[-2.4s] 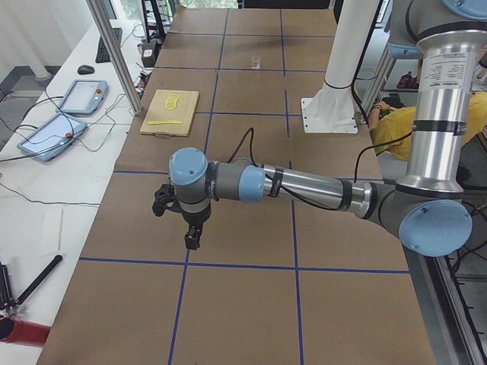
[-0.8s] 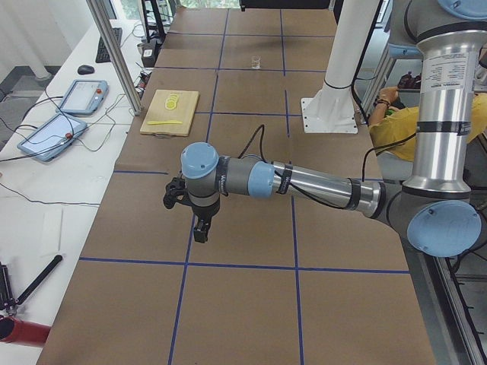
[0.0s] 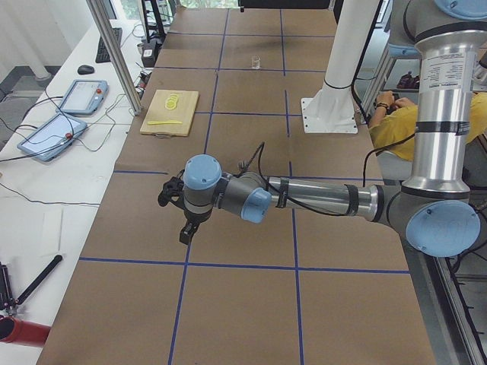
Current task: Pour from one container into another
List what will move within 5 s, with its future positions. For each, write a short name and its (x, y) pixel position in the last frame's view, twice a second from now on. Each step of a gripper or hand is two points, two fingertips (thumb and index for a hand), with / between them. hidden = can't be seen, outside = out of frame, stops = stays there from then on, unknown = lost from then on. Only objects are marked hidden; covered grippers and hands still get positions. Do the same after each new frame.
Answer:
hand on the right: (395, 105)/(393, 101) outside outside outside (419, 97)/(414, 93) (413, 100)/(409, 95) (410, 101)/(406, 97) outside outside outside outside
robot's left gripper: (189, 240)/(203, 217) (198, 209)/(208, 188) (210, 162)/(218, 144) (215, 148)/(220, 132) (225, 151)/(229, 134) (238, 155)/(238, 137) (245, 167)/(244, 148) (248, 173)/(247, 155) (249, 179)/(249, 162) (249, 180)/(249, 163) (248, 183)/(248, 167)

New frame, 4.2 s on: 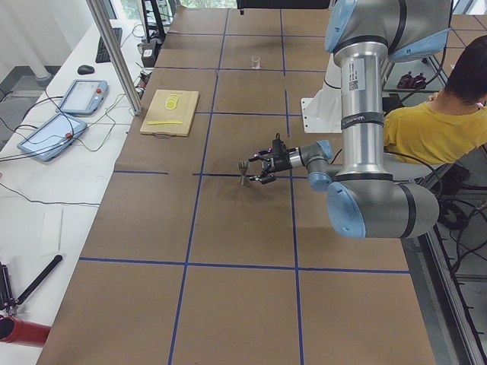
steel jigger: (243, 173) (243, 173) (243, 173) (243, 173) (242, 171) (241, 170) (240, 162) (240, 153) (240, 143) (240, 136) (240, 131)
robot's left gripper: (249, 179)/(249, 162) (249, 181)/(249, 165) (247, 184)/(247, 169) (243, 186)/(243, 172) (241, 183)/(241, 171) (238, 176)/(238, 172) (237, 171)/(237, 167) (237, 158)/(237, 155) (237, 141)/(238, 138) (237, 137)/(238, 134) (237, 136)/(238, 133)
robot's right gripper: (242, 15)/(239, 10) (242, 15)/(239, 10) (242, 15)/(239, 10) (242, 15)/(239, 10) (242, 15)/(239, 10) (242, 15)/(239, 10) (242, 15)/(238, 10) (242, 19)/(237, 15) (246, 37)/(241, 34) (250, 49)/(246, 44) (258, 57)/(255, 51)

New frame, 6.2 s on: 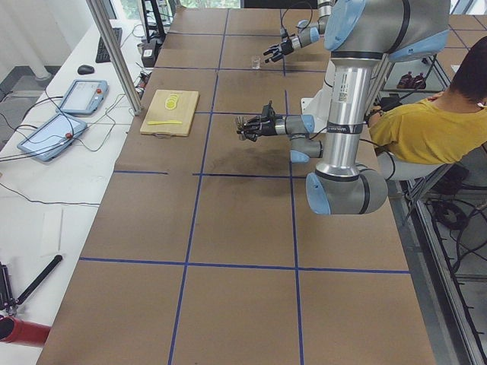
steel jigger: (240, 128) (240, 128) (240, 128) (240, 128) (240, 128) (240, 128) (240, 128) (241, 127) (242, 117) (243, 107) (243, 103)
small clear glass cup: (256, 62) (256, 62) (256, 62) (256, 62) (256, 62) (256, 62) (254, 61) (253, 60) (251, 64) (249, 69) (249, 70)
hand on the right: outside outside (426, 100)/(421, 97) (425, 96)/(419, 93) (422, 90)/(415, 85) (418, 84)/(412, 77) (407, 96)/(401, 92) (396, 107)/(390, 106) outside outside outside
robot's left gripper: (237, 133)/(238, 129) (237, 132)/(238, 129) (237, 132)/(238, 129) (237, 132)/(238, 129) (237, 132)/(238, 128) (237, 132)/(238, 128) (237, 132)/(238, 128) (237, 132)/(238, 128) (238, 125)/(239, 122) (239, 110)/(240, 107) (239, 107)/(241, 105)
robot's right gripper: (264, 61)/(263, 54) (264, 64)/(263, 57) (262, 64)/(261, 57) (259, 68)/(258, 60) (255, 68)/(255, 59) (253, 68)/(253, 61) (251, 66)/(251, 62) (248, 63)/(247, 58) (245, 70)/(244, 64) (244, 73)/(243, 67) (246, 74)/(244, 68)

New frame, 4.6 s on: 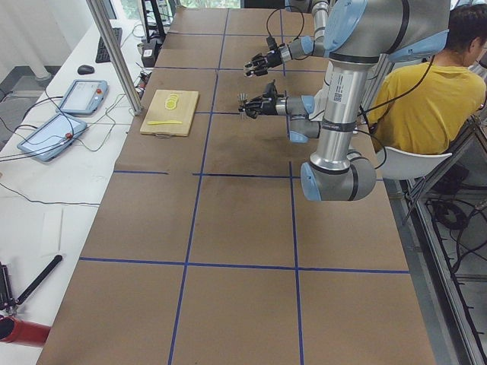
steel jigger: (243, 106) (243, 103) (244, 100) (245, 97) stops
small clear glass cup: (249, 70) (250, 70) (248, 68) (247, 67) (245, 65) (244, 64) (244, 62) stops
robot's left gripper: (239, 108)/(240, 106) (240, 106)/(241, 104) (240, 101)/(242, 99) stops
robot's right gripper: (245, 73)/(243, 67) (246, 73)/(244, 67) (244, 72)/(241, 65) (242, 71)/(239, 62) (240, 70)/(237, 61) (241, 68)/(237, 59) (242, 68)/(238, 59) (242, 68)/(238, 58) (242, 67)/(237, 57) stops

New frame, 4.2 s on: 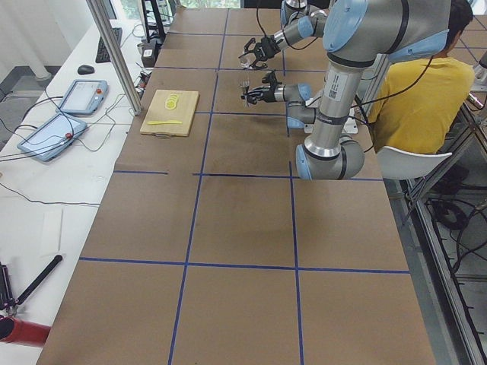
steel jigger: (246, 94) (246, 94) (246, 94) (247, 94) (247, 94) (246, 94) (244, 95) (243, 97) (241, 113) (238, 143) (236, 173)
small clear glass cup: (244, 61) (244, 60) (243, 59) (242, 60) (242, 60) (243, 58) (244, 55) (246, 51) stops
robot's left gripper: (241, 98)/(243, 96) (242, 98)/(243, 96) (242, 98)/(244, 96) (242, 98)/(244, 96) (242, 98)/(244, 96) (242, 98)/(244, 96) (242, 98)/(243, 96) (240, 98)/(241, 95) (237, 112)/(238, 109) (234, 140)/(235, 137) (230, 173)/(232, 170)
robot's right gripper: (241, 66)/(237, 57) (240, 65)/(235, 55) (239, 64)/(234, 54) (239, 64)/(234, 55) (238, 64)/(233, 54) (238, 64)/(234, 55) (238, 61)/(235, 53) (241, 54)/(239, 47) (242, 53)/(241, 46) stops

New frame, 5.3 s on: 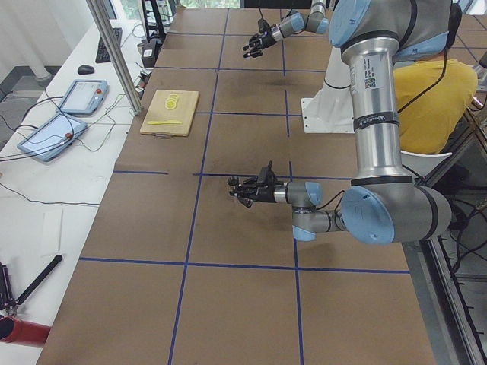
robot's left gripper: (230, 192)/(232, 188) (231, 202)/(233, 198) (232, 200)/(233, 196) (232, 196)/(234, 192) stops

